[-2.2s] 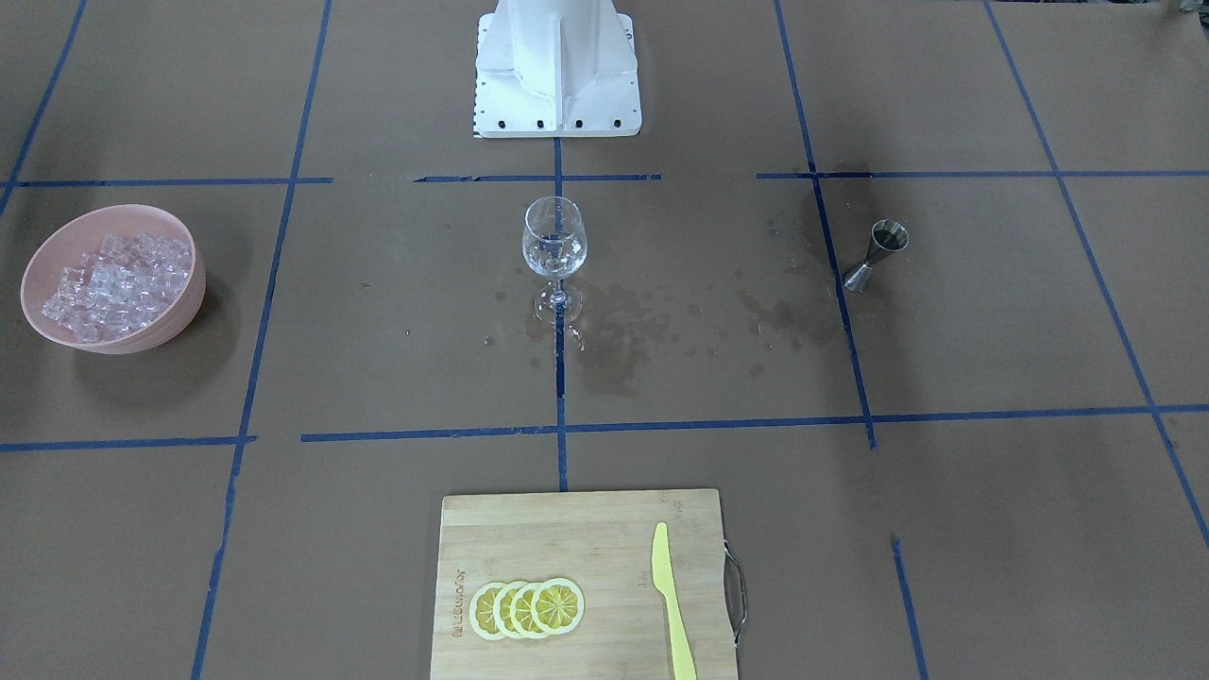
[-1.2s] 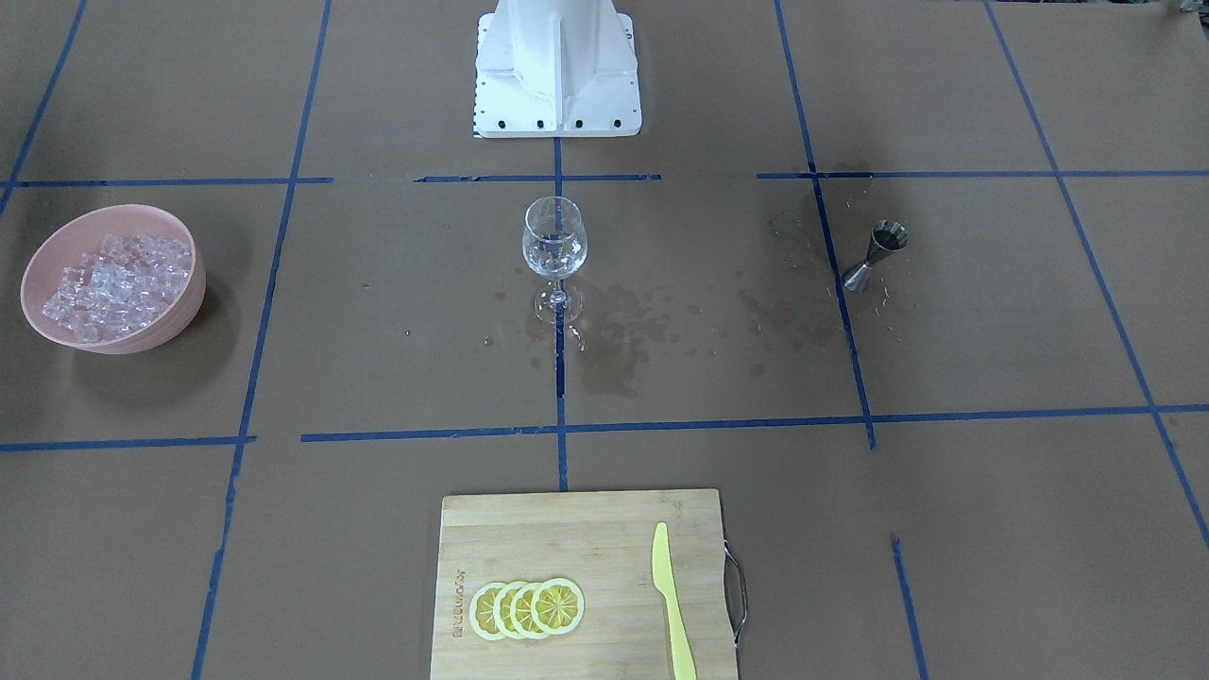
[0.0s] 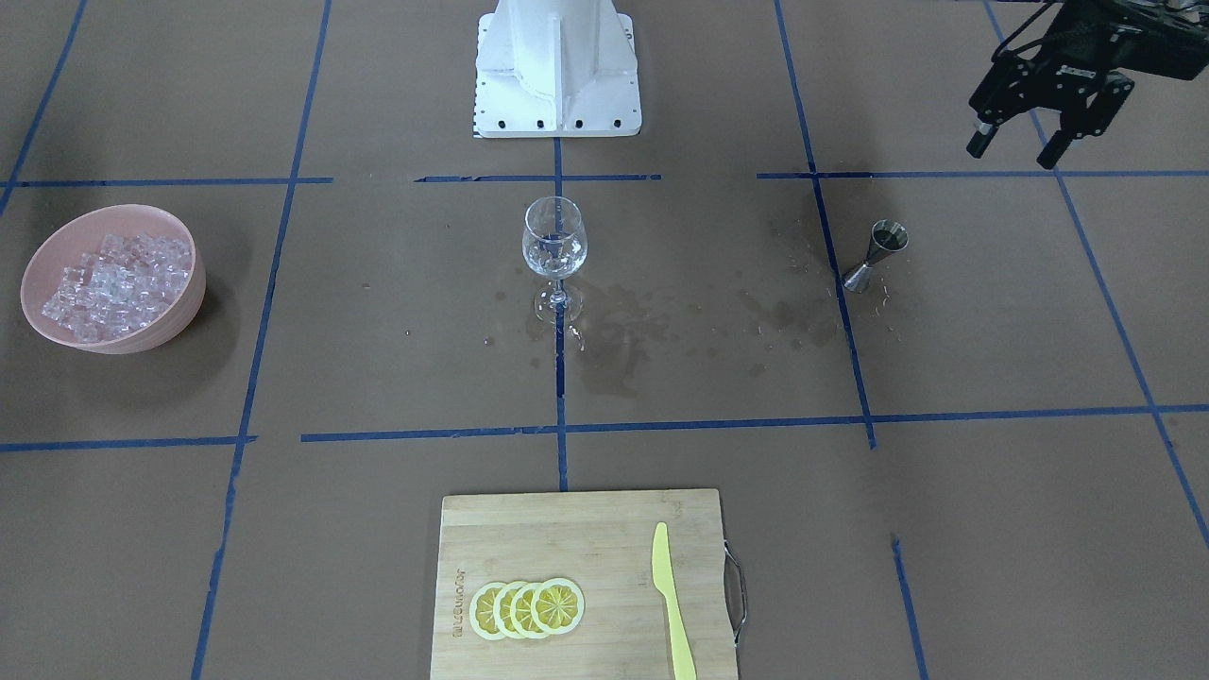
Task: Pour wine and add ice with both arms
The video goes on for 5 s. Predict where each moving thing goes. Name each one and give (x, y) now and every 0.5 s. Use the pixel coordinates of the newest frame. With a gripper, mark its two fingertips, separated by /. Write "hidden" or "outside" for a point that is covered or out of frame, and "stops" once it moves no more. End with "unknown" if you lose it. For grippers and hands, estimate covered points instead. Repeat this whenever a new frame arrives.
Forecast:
robot's left gripper: (1045, 168)/(979, 157) (973, 156)/(909, 146) (961, 157)/(896, 148) (937, 159)/(872, 153) (935, 157)/(873, 157) (928, 164)/(876, 166) (915, 176)/(866, 177) (914, 183)/(859, 188) (902, 186)/(844, 191) (893, 195)/(835, 199) (901, 204)/(843, 209)

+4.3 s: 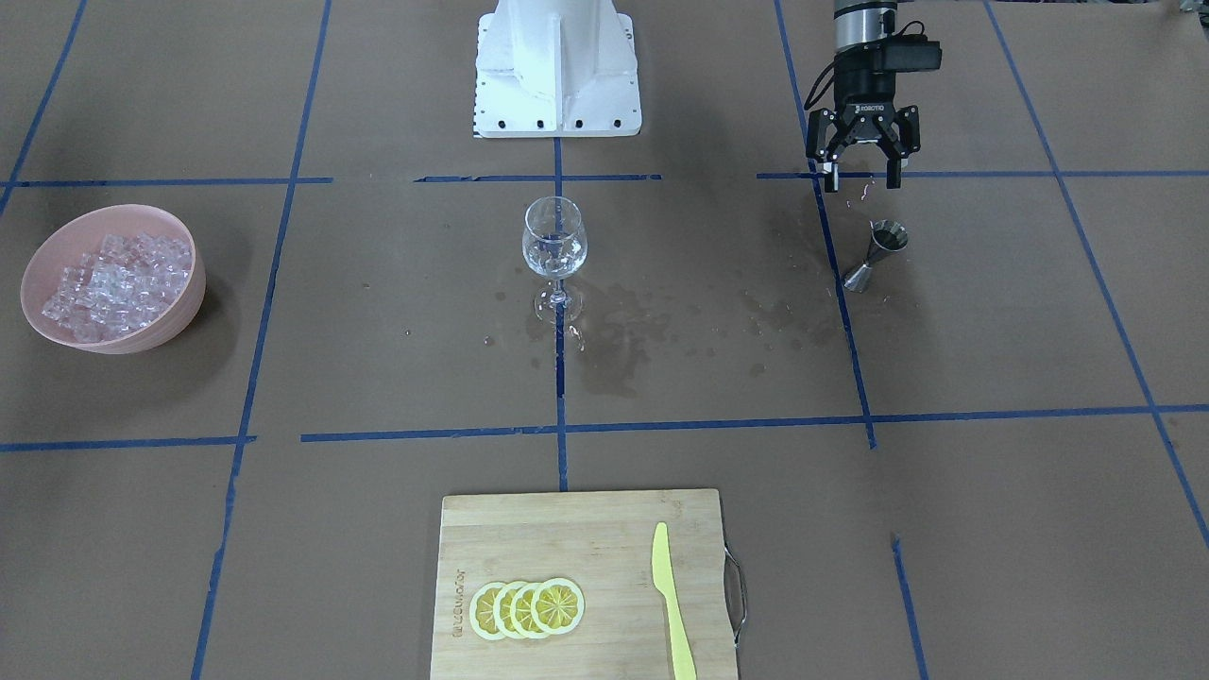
robot's left gripper: (892, 191)/(834, 194) (899, 201)/(841, 206) (896, 215)/(838, 220) (894, 227)/(837, 233) (895, 235)/(838, 242) (893, 249)/(836, 258) (895, 261)/(841, 270) (895, 271)/(848, 279) (896, 275)/(855, 283) (892, 279)/(860, 286) (889, 282)/(868, 286)

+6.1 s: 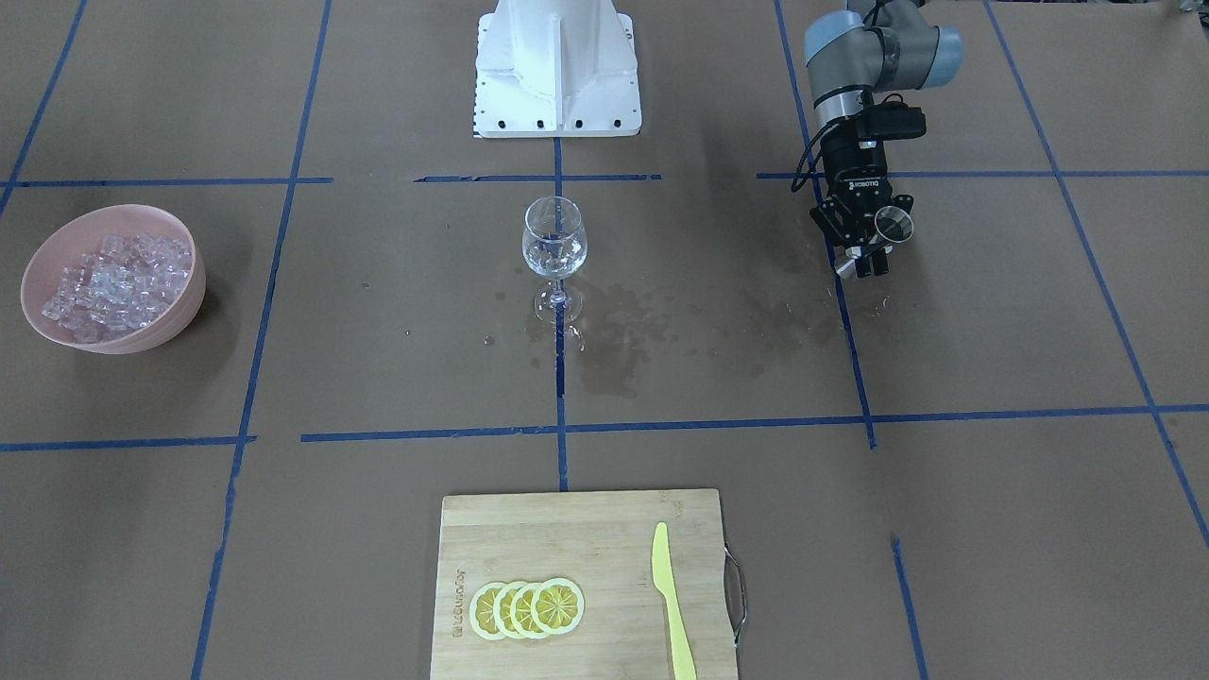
steel jigger: (877, 240) (848, 224) (819, 209) (793, 197) (767, 188) (723, 189) (679, 191) (643, 192) (624, 191) stops
robot's left gripper: (881, 275)/(867, 277) (887, 271)/(872, 271) (824, 257)/(807, 256) (794, 243)/(775, 242) (777, 246)/(759, 246) (725, 256)/(707, 255) (681, 254)/(663, 253) (653, 241)/(637, 240) (635, 236)/(619, 236) stops
robot's right gripper: outside outside outside outside outside (17, 239)/outside (28, 240)/outside (38, 239)/outside (52, 237)/outside (68, 239)/outside (77, 233)/(1, 237)

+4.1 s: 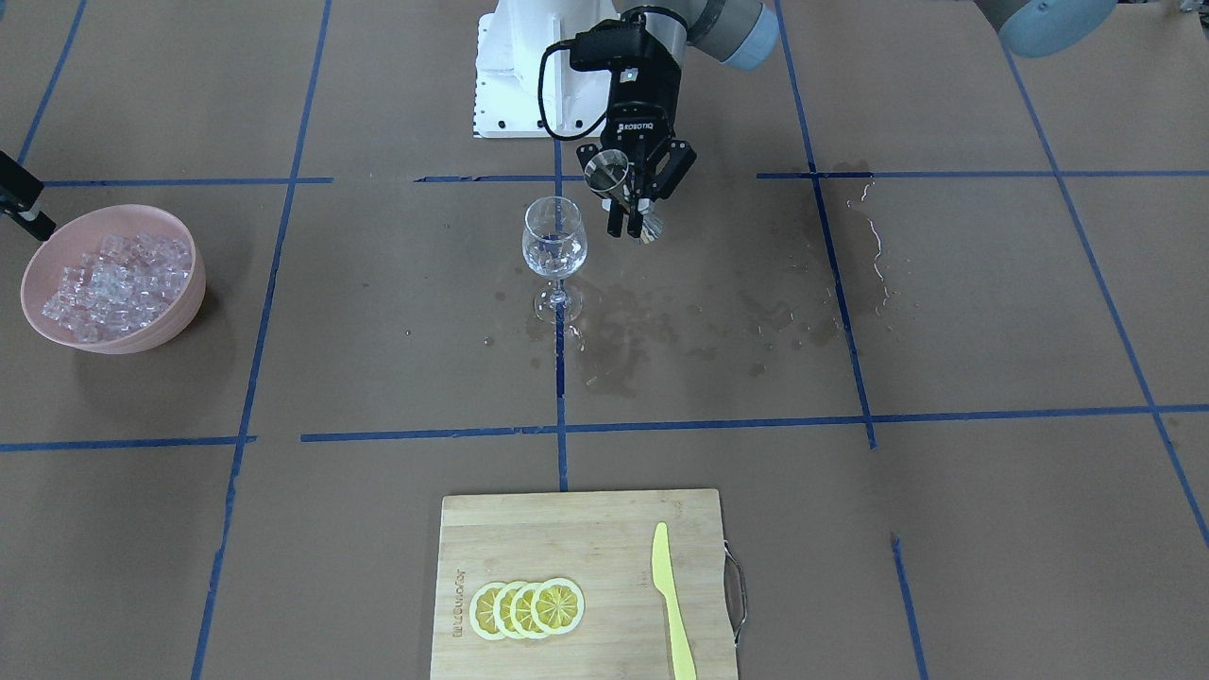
robot's left gripper: (633, 237)/(617, 236) (631, 238)/(617, 239) (639, 237)/(626, 240) (638, 234)/(627, 238) (636, 232)/(627, 236) (638, 226)/(632, 232) (639, 222)/(636, 229) (625, 221)/(624, 228) (621, 221)/(619, 228) (625, 218)/(620, 225) (644, 208)/(633, 215)
robot's right gripper: (53, 237)/outside (70, 239)/outside (78, 232)/(1, 236) (79, 231)/(3, 235) (81, 231)/(5, 235) (88, 230)/(13, 233) (92, 230)/(17, 233) stops

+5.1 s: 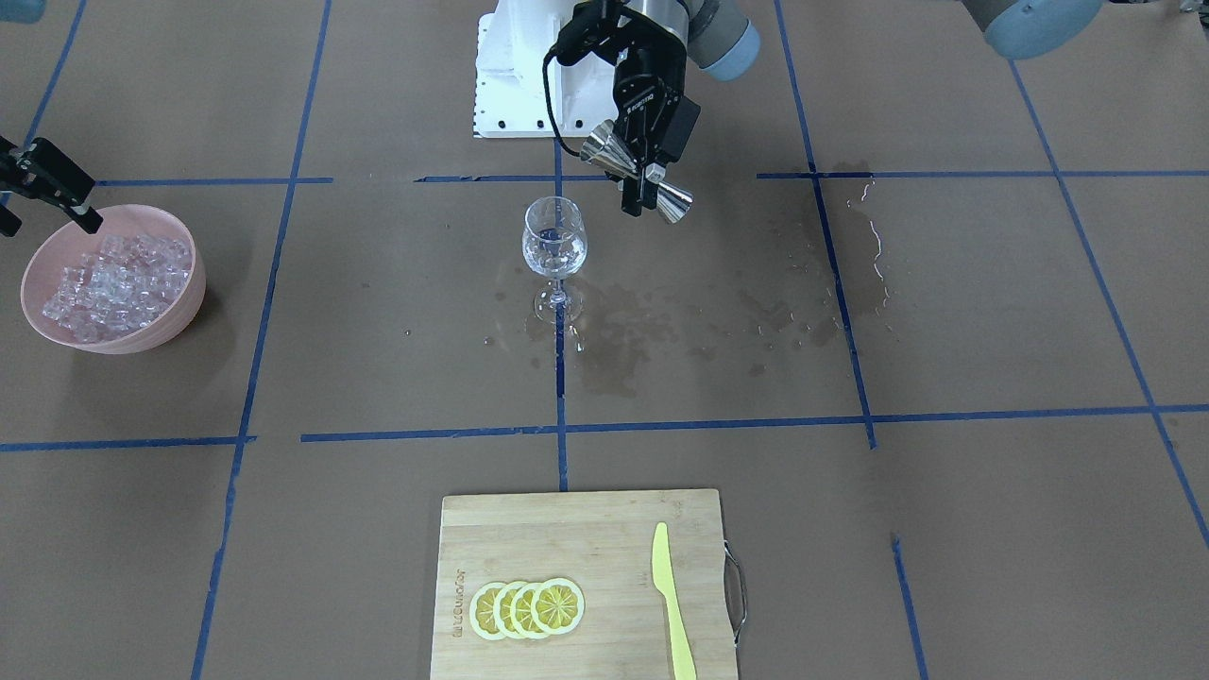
steel jigger: (635, 170) (666, 187) (697, 203) (746, 211) (823, 204) (882, 194) (921, 185) (925, 191) (929, 198) (932, 204) (934, 211)
robot's left gripper: (647, 207)/(635, 213) (674, 218)/(659, 223) (714, 242)/(697, 246) (752, 261)/(734, 262) (838, 252)/(820, 252) (892, 243)/(873, 243) (925, 239)/(906, 238) (928, 242)/(909, 242) (930, 249)/(912, 249) (935, 257)/(917, 257) (938, 264)/(921, 264)
robot's right gripper: (100, 230)/(25, 234) (101, 230)/(26, 233) (104, 229)/(29, 233) (108, 230)/(33, 233) (120, 234)/(44, 237) (118, 235)/(41, 239) (126, 250)/(49, 255) (137, 269)/(62, 274) (148, 279)/(74, 284) (148, 281)/(79, 285) (145, 283)/(87, 286)

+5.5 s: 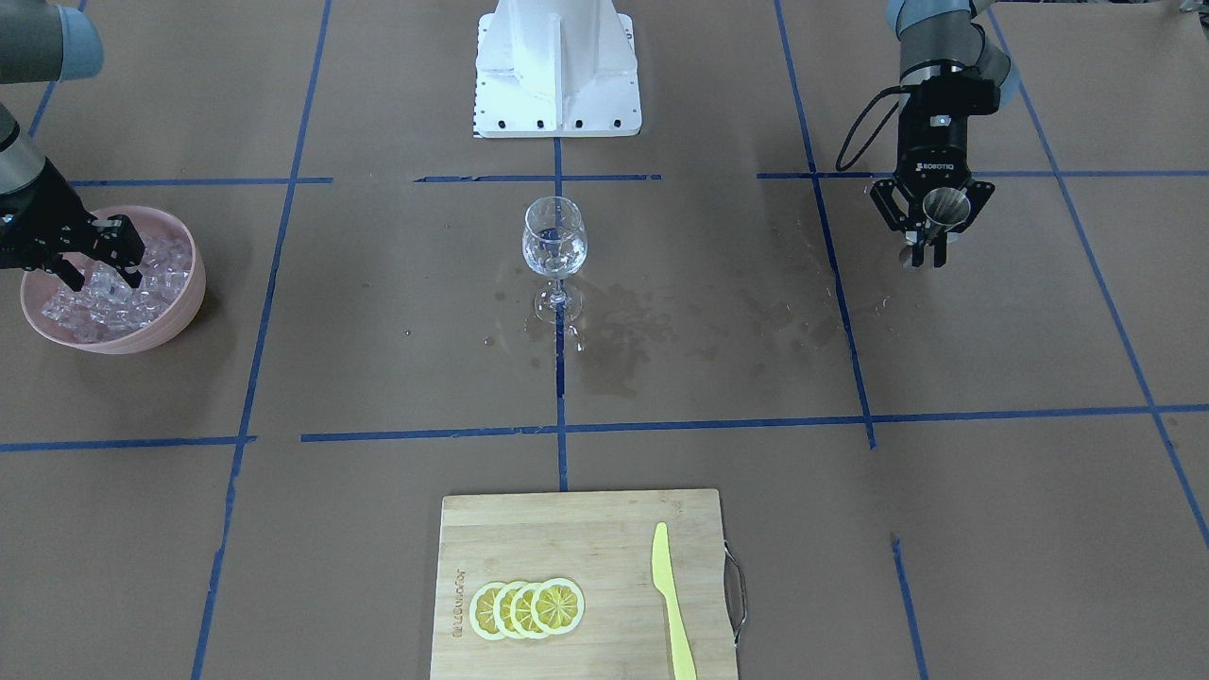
steel jigger: (937, 217) (937, 217) (934, 219) (929, 223) (911, 238) (895, 248) (885, 250) (878, 253) stops
clear ice cube: (104, 281) (104, 281) (103, 274) (101, 265) (86, 253) (76, 243) stops
robot's left gripper: (938, 266)/(920, 265) (937, 266)/(920, 266) (935, 266)/(918, 265) (930, 267)/(913, 266) (912, 277)/(897, 276) (893, 282)/(878, 281) (881, 286)/(868, 285) (879, 287)/(865, 286) (881, 289)/(866, 288) (886, 290)/(863, 289) (889, 289)/(853, 288)
robot's right gripper: (141, 285)/(87, 288) (135, 287)/(96, 289) (132, 281)/(115, 282) (122, 270)/(105, 272) (105, 261)/(88, 263) (98, 248)/(80, 251) (100, 242)/(82, 246) stops

